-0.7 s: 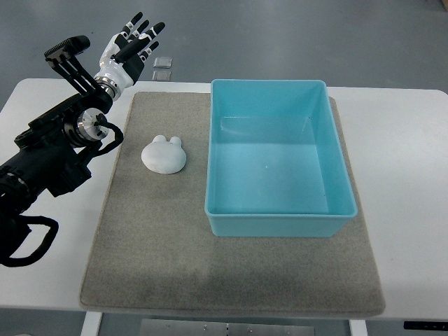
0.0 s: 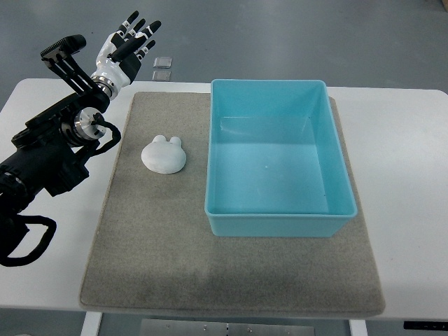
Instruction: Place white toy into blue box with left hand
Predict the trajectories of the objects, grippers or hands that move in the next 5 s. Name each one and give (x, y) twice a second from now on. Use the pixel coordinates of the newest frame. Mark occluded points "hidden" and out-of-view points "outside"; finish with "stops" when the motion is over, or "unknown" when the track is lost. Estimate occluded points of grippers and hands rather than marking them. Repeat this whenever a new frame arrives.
white plush bunny toy: (164, 155) (164, 155) (164, 155) (164, 155) (164, 155) (164, 155) (164, 155) (164, 155) (164, 152) (165, 135) (177, 102)
robot's left hand: (151, 26) (152, 28) (167, 31) (164, 28) (173, 75) (165, 124) (163, 144) (168, 155) (159, 160) (157, 146) (169, 100)

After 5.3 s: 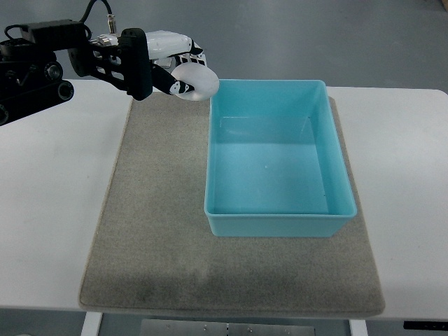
white plush bunny toy: (195, 81) (235, 90) (255, 112) (254, 135) (241, 166) (238, 152) stops
robot's left hand: (190, 87) (230, 96) (251, 119) (256, 111) (241, 88) (182, 35) outside (127, 2) outside outside (140, 0)

